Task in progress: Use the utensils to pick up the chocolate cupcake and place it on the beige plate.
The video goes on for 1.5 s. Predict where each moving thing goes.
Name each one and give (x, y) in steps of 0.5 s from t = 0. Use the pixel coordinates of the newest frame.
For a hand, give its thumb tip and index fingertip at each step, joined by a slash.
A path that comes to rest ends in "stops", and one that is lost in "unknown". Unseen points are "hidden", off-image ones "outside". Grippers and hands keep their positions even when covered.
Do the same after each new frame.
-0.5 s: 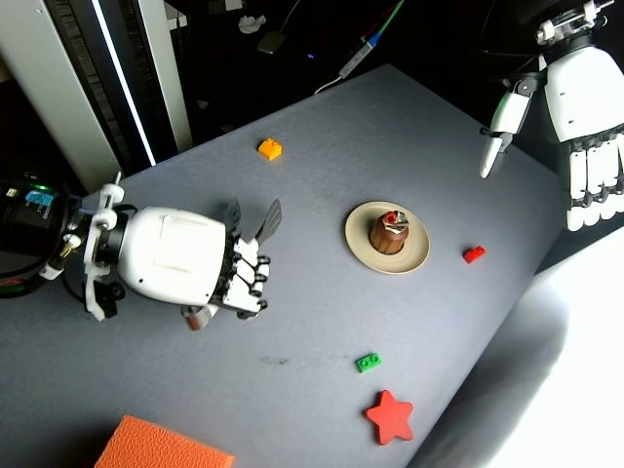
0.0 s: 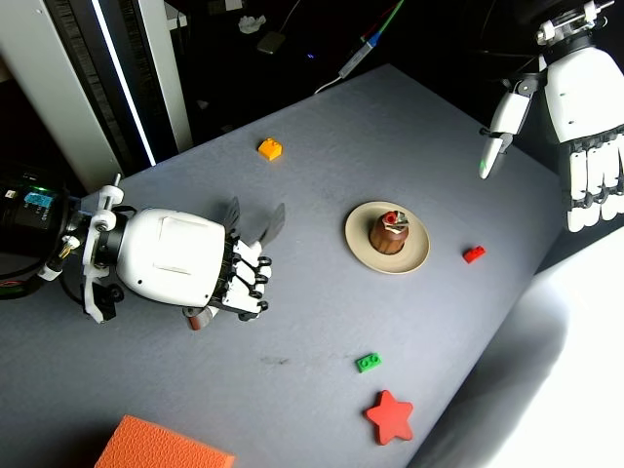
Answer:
metal tongs: (234, 263) (241, 274) stops
left robot hand: (218, 245)/(264, 255) (216, 243)/(283, 268) (216, 225)/(293, 275) (215, 208)/(304, 283)

